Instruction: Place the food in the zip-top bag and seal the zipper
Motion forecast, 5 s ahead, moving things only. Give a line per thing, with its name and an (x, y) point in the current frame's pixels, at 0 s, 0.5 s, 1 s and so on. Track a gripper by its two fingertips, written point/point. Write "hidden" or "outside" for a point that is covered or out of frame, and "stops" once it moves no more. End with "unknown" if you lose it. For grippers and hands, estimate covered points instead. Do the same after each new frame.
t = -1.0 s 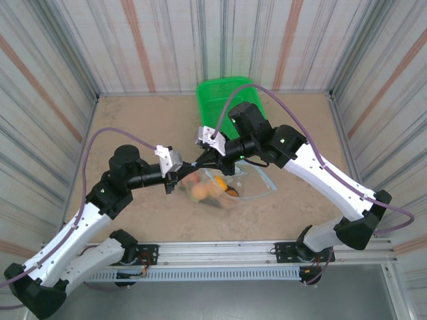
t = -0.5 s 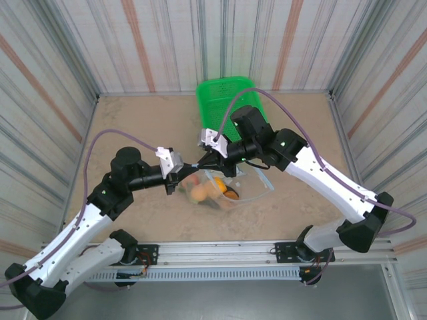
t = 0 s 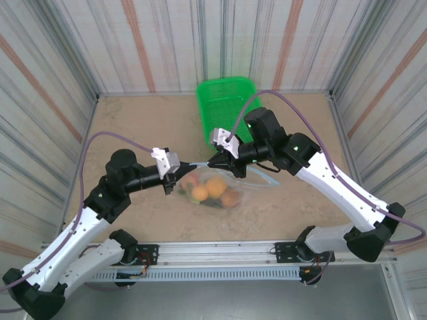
clear zip-top bag of toy food: (220, 184) (216, 181) (214, 180) (214, 181) (208, 179) (195, 174) (181, 169) stops
robot's left gripper: (195, 166)/(195, 166) (187, 158)/(187, 158) (177, 152)/(177, 152) (176, 152)/(176, 152) (176, 155)/(176, 155) (168, 164)/(168, 164) (137, 166)/(138, 165) (112, 150)/(133, 135) (126, 130)/(153, 129) (125, 149)/(149, 148) (126, 155)/(149, 154)
robot's right gripper: (210, 165)/(210, 163) (224, 165)/(225, 163) (247, 174)/(248, 172) (260, 183)/(260, 182) (264, 183)/(264, 182) (250, 175)/(257, 164) (253, 151)/(265, 138) (259, 150)/(284, 133) (268, 155)/(293, 146) (289, 154)/(312, 157) (285, 154)/(306, 157)

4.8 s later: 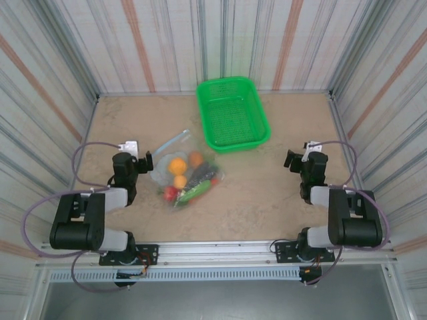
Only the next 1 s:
robot's right gripper: (289, 151)/(311, 154) (285, 143)/(306, 146) (284, 144)/(306, 146)

